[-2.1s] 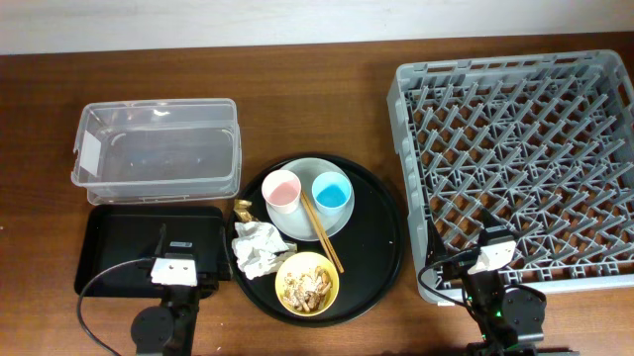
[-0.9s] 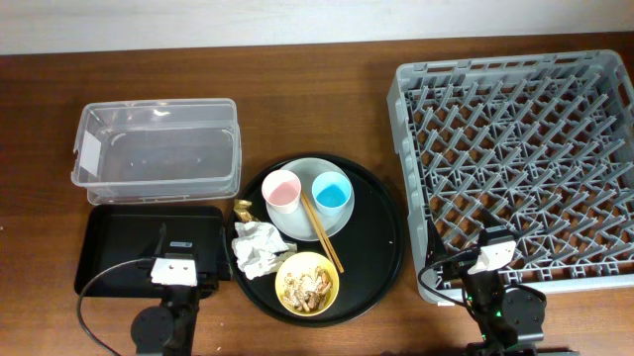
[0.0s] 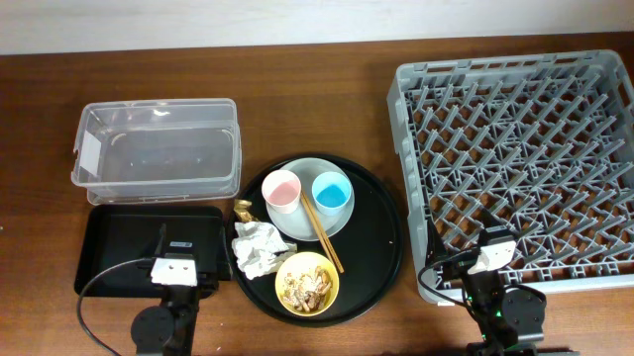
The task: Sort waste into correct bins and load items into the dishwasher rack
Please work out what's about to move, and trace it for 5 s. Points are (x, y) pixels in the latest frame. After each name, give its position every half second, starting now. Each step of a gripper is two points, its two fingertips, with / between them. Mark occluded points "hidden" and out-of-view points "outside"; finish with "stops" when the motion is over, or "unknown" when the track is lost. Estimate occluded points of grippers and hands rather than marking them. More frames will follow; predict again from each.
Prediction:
robot's left gripper: (165, 226)/(220, 228) (167, 225)/(222, 229) (155, 226)/(218, 239) (192, 233)/(231, 235) (212, 270)/(254, 264) (227, 250)/(271, 247) (236, 258)/(279, 256) (258, 265)/(258, 265) (236, 212)/(236, 212) (186, 144)/(186, 144) (161, 162)/(201, 146)

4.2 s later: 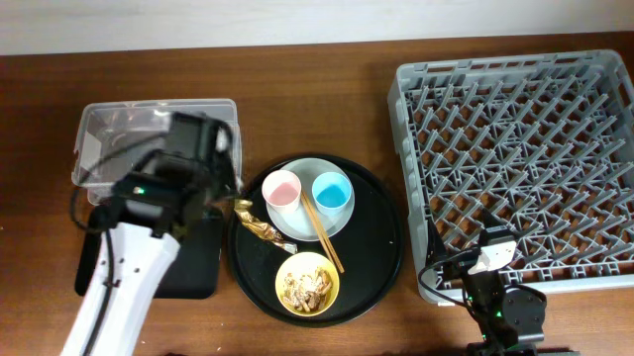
gold wrapper: (262, 227) (262, 227) (262, 227) (262, 227) (262, 227) (262, 227) (262, 230) (260, 227) (255, 203) (197, 158) (194, 141)
robot's left gripper: (210, 172)/(210, 172) (178, 149)/(193, 143) (194, 164)/(203, 160) (220, 223)/(231, 217) (254, 245)/(273, 232) (265, 245)/(280, 233) (269, 246)/(281, 237) (273, 243)/(273, 243) (269, 229)/(269, 229) (207, 173)/(207, 173) (190, 153)/(195, 146)

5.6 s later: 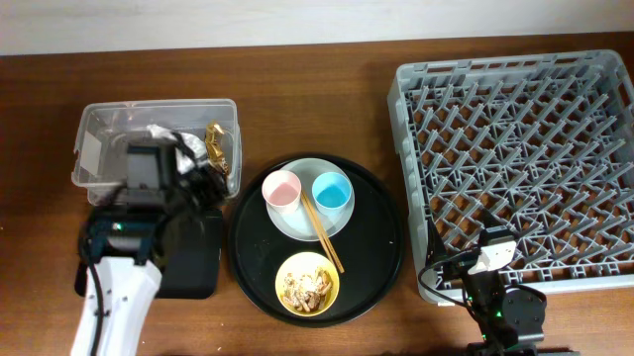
yellow bowl: (307, 284) (307, 284) (307, 284) (307, 283) (306, 281) (285, 272) (234, 254) (183, 235) (156, 229) (145, 226) (152, 221)
food scraps: (306, 289) (306, 289) (306, 289) (306, 289) hidden hidden hidden (173, 236) (155, 235) (143, 235) (147, 241)
robot's left gripper: (212, 190)/(228, 181) (312, 266)/(328, 267) (337, 283)/(353, 287) (331, 278)/(346, 282) (335, 284)/(342, 286) (337, 284)/(337, 284) (318, 263)/(318, 263) (215, 216)/(215, 216) (162, 213)/(162, 213) (158, 211)/(158, 211) (153, 209)/(153, 209)

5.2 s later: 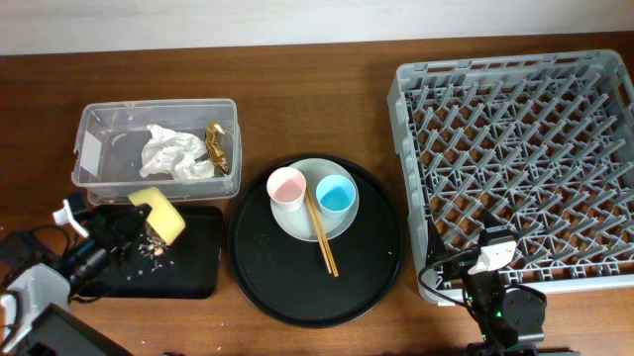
yellow bowl: (156, 217) (141, 216) (147, 216) (182, 221) (281, 263) (291, 275) stops
pink cup: (286, 189) (286, 189) (286, 189) (286, 189) (286, 189) (286, 189) (286, 189) (289, 179) (293, 166) (297, 159) (300, 163)
robot's left gripper: (149, 207)/(149, 207) (130, 212)/(130, 212) (130, 212)/(130, 212) (168, 197)/(168, 197) (303, 259)/(303, 259) (298, 275)/(319, 279) (263, 190)/(281, 186) (264, 197)/(274, 195) (271, 185)/(271, 185) (278, 160)/(278, 160) (284, 161)/(284, 161)
robot's right gripper: (431, 221)/(481, 211) (431, 221)/(481, 211) (431, 221)/(481, 211) (431, 221)/(481, 211) (431, 221)/(481, 211) (431, 221)/(481, 211) (431, 221)/(481, 211) (431, 221)/(481, 211) (431, 221)/(481, 211) (423, 223)/(470, 209) (408, 230)/(440, 216)

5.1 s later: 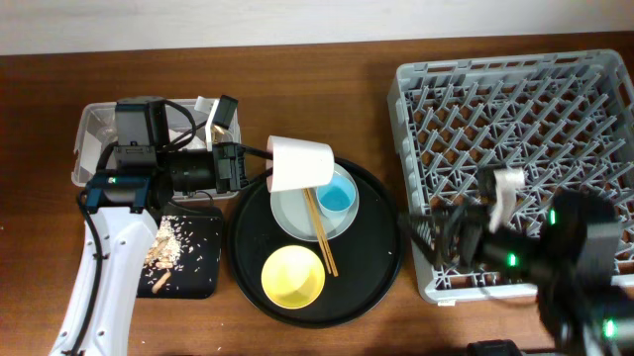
pink cup: (300, 164) (324, 178) (338, 189) (342, 193) (339, 184) (334, 172) (343, 159) (435, 137) (463, 136) (448, 149) (441, 157)
robot's left gripper: (284, 162)/(284, 162) (304, 170)/(304, 170) (330, 185)/(330, 185) (330, 185)/(330, 185) (328, 182)/(328, 182) (327, 185)/(327, 186) (305, 165)/(318, 169) (239, 169)/(282, 166) stops
robot's right gripper: (402, 217)/(432, 208) (373, 207)/(385, 189) (357, 235)/(363, 194) (351, 226)/(355, 185) (347, 208)/(349, 187) (343, 199)/(347, 177) (343, 173)/(351, 156) (447, 144)/(470, 145) (461, 136)/(486, 140) (444, 150)/(466, 153) (434, 155)/(468, 159)

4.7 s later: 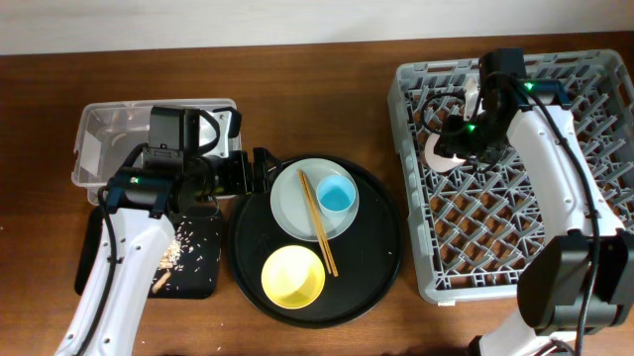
pink cup: (445, 150) (438, 161) stops
blue cup: (336, 196) (336, 196) (336, 196) (336, 196) (336, 196) (333, 200) (319, 145) (332, 154) (340, 160) (345, 159) (359, 142)
robot's left gripper: (236, 169)/(280, 165) (236, 169)/(280, 165) (237, 162)/(280, 158) (309, 204)/(342, 207) (313, 199)/(327, 200) (318, 201)/(318, 201) (303, 136)/(303, 136) (316, 149)/(316, 149) (333, 155)/(333, 155) (335, 157)/(335, 157) (336, 162)/(342, 165)
robot's right gripper: (440, 152)/(463, 155) (434, 156)/(468, 160) (436, 177)/(487, 184) (434, 180)/(483, 188) (434, 182)/(484, 190) (434, 181)/(484, 189) (396, 162)/(425, 163) (356, 182)/(357, 150) (353, 180)/(351, 155) (350, 177)/(348, 159) (360, 155)/(362, 139)

